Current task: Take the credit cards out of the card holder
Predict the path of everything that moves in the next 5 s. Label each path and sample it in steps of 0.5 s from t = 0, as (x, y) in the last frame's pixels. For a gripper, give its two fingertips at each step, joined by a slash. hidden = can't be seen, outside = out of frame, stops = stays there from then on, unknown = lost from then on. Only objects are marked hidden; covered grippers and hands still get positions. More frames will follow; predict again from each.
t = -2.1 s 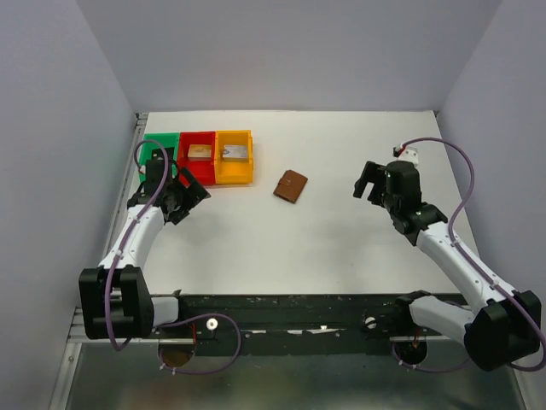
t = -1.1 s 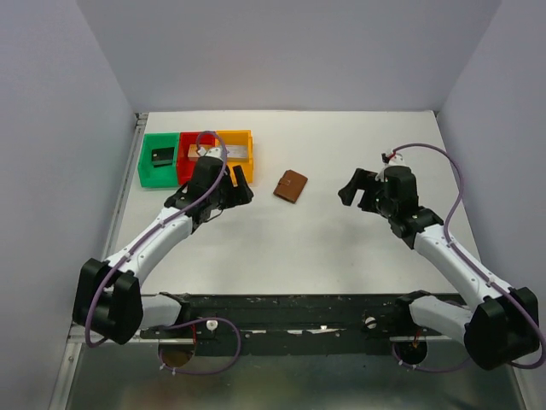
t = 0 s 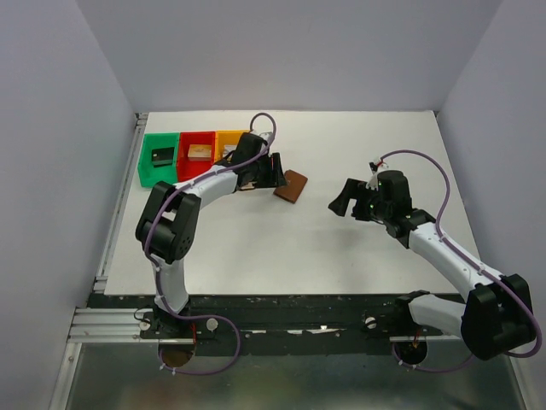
brown leather card holder: (290, 186) (290, 186) (291, 186) (293, 186) (293, 190) (286, 199) (277, 210) (274, 214) stops
robot's left gripper: (274, 185)/(286, 184) (274, 190)/(284, 190) (276, 193)/(283, 193) (280, 193)/(280, 193) (280, 195)/(280, 195) (284, 186)/(284, 186) (282, 186)/(282, 186) (254, 212)/(275, 208) (253, 209)/(267, 203) (256, 211)/(267, 206) (257, 212)/(267, 208)
robot's right gripper: (331, 205)/(352, 209) (330, 206)/(351, 210) (329, 208)/(350, 211) (329, 208)/(350, 211) (328, 207)/(349, 211) (324, 205)/(343, 209) (322, 205)/(340, 209) (322, 207)/(340, 211) stops

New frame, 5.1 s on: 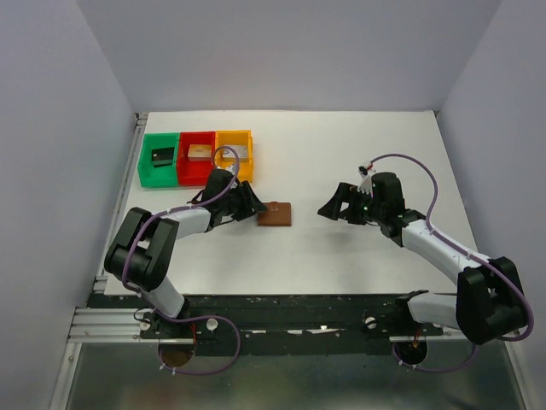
brown leather card holder: (274, 214) (278, 214) (280, 214) (274, 214) (266, 218) (277, 232) stops
robot's left gripper: (258, 212)/(266, 208) (263, 213)/(264, 213) (265, 212)/(265, 212) (265, 190)/(265, 190) (269, 192)/(269, 192) (276, 191)/(276, 191) (246, 201)/(272, 203) (252, 228)/(267, 223) (254, 228)/(267, 223) (253, 232)/(265, 226) (255, 235)/(265, 231)
robot's right gripper: (320, 211)/(338, 215) (320, 212)/(338, 215) (320, 212)/(338, 215) (321, 209)/(339, 213) (318, 198)/(332, 205) (316, 198)/(330, 207) (315, 213)/(331, 217) (304, 226)/(317, 230) (294, 223)/(303, 226) (289, 228)/(296, 230) (289, 231)/(292, 232)

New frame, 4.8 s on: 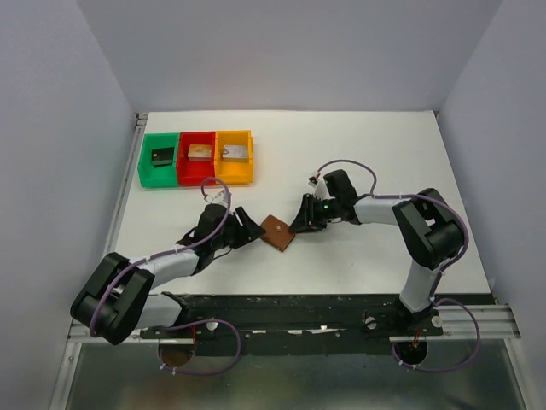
brown leather card holder: (277, 233) (274, 234) (278, 235) (285, 216) (284, 202) (281, 192) (277, 190) (273, 190) (270, 193) (270, 196) (273, 197)
robot's left gripper: (255, 235)/(265, 230) (256, 236)/(266, 232) (254, 226)/(267, 221) (253, 214)/(268, 208) (259, 202)/(269, 202) (266, 200)/(273, 202) (274, 194)/(277, 195) (268, 187)/(271, 192) (268, 189)/(270, 191) stops
robot's right gripper: (289, 230)/(293, 232) (289, 233)/(289, 233) (292, 230)/(292, 230) (297, 214)/(297, 214) (297, 199)/(297, 199) (296, 192)/(296, 192) (295, 191)/(295, 191) (294, 194)/(294, 194) (294, 197)/(294, 197) (294, 198)/(294, 198) (300, 201)/(307, 200)

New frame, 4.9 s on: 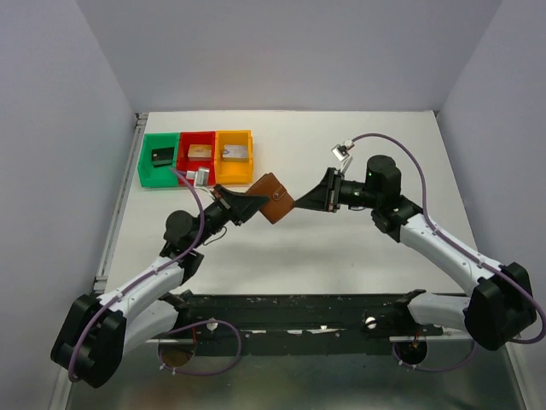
brown leather card holder: (270, 198) (282, 196) (298, 198) (297, 202) stops
robot's left gripper: (267, 194)/(267, 194) (286, 188)/(286, 188) (297, 193)/(297, 193) (297, 197)/(297, 197) (298, 197)/(298, 197) (297, 198)/(297, 198) (298, 198)/(298, 198) (298, 198)/(298, 198) (297, 198)/(297, 198) (296, 198)/(296, 198) (293, 199)/(293, 199)
robot's right gripper: (295, 203)/(298, 203) (307, 202)/(323, 193) (311, 201)/(329, 193) (307, 201)/(324, 194) (300, 202)/(317, 196) (302, 201)/(313, 197) (304, 200)/(305, 200) (306, 199)/(306, 199) (306, 199)/(306, 199) (312, 196)/(312, 196) (324, 194)/(324, 194)

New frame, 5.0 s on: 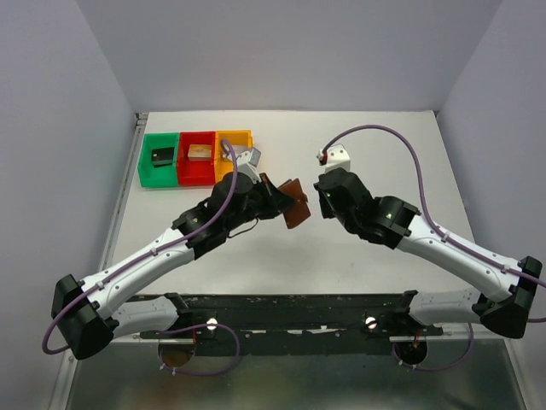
brown leather card holder: (294, 203) (275, 200) (284, 215) (289, 221) (290, 217) (292, 223) (298, 225) (301, 222) (328, 201) (339, 199) (343, 193)
robot's left gripper: (293, 199)/(293, 199) (273, 197)/(273, 197) (282, 207)/(282, 207) (286, 213)/(286, 213) (288, 211)/(288, 211) (290, 217)/(290, 217) (296, 217)/(296, 218) (294, 189)/(288, 202) (262, 163)/(279, 168) (275, 183)/(297, 186) (278, 197)/(299, 200)
robot's right gripper: (324, 194)/(324, 194) (318, 195)/(341, 185) (314, 196)/(332, 186) (309, 203)/(323, 192) (305, 213)/(315, 202) (301, 221)/(305, 213) (299, 221)/(299, 221) (304, 217)/(304, 217) (333, 197)/(333, 197) (346, 194)/(346, 194) (354, 186)/(354, 186)

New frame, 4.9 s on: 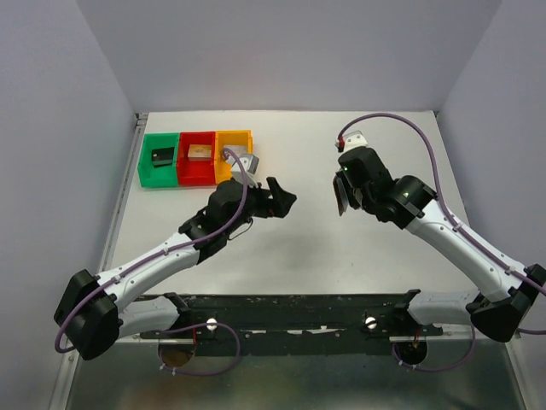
brown leather card holder: (345, 193) (336, 193) (328, 193) (322, 193) (308, 197) (300, 202) (292, 207) (288, 207) (285, 209) (285, 212) (288, 214)
robot's left gripper: (273, 193)/(295, 195) (308, 188)/(323, 196) (316, 193)/(331, 203) (309, 191)/(322, 197) (302, 197)/(302, 197) (293, 202)/(293, 202) (287, 210)/(287, 210) (282, 209)/(282, 209) (277, 213)/(277, 213) (279, 216)/(279, 216) (281, 216)/(281, 216)
robot's right gripper: (355, 187)/(355, 187) (345, 191)/(345, 191) (335, 192)/(335, 192) (334, 193)/(334, 193) (323, 198)/(323, 198) (318, 204)/(335, 194) (302, 209)/(322, 197) (302, 215)/(314, 208) (302, 219)/(310, 211) (301, 220)/(304, 215) (305, 222)/(306, 220)

